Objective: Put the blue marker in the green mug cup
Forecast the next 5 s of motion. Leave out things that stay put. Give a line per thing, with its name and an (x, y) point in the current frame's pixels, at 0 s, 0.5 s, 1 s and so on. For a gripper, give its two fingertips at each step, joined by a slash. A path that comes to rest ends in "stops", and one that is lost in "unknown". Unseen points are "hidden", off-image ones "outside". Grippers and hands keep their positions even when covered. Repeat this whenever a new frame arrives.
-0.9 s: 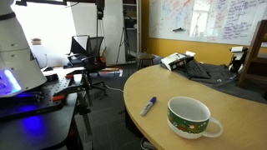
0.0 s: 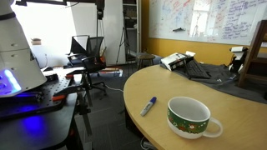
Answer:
blue marker: (149, 106) (149, 106) (149, 106) (149, 106) (149, 106) (149, 106) (149, 106) (149, 106) (148, 106) (151, 103) (156, 93)
gripper: (101, 19)/(102, 17) (108, 25)/(107, 26) (121, 45)/(112, 46) (129, 50)/(116, 51) (129, 54)/(117, 53) (150, 72)/(134, 70) (158, 89)/(142, 85) (163, 98)/(146, 92) (158, 102)/(150, 99) (158, 100)/(154, 98) (165, 86)/(161, 85)

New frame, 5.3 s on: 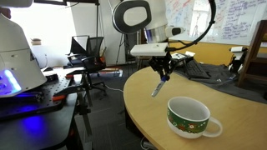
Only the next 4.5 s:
blue marker: (159, 86) (164, 84) (169, 83) (173, 83) (184, 83) (192, 91) (191, 102) (188, 108) stops
gripper: (168, 79)/(163, 79) (178, 73)/(173, 73) (178, 72)/(173, 72) (181, 72)/(175, 72) (198, 70)/(191, 69) (203, 79)/(197, 78) (206, 84)/(195, 82) (205, 83)/(181, 78) (175, 74)/(156, 71) (168, 72)/(152, 68)

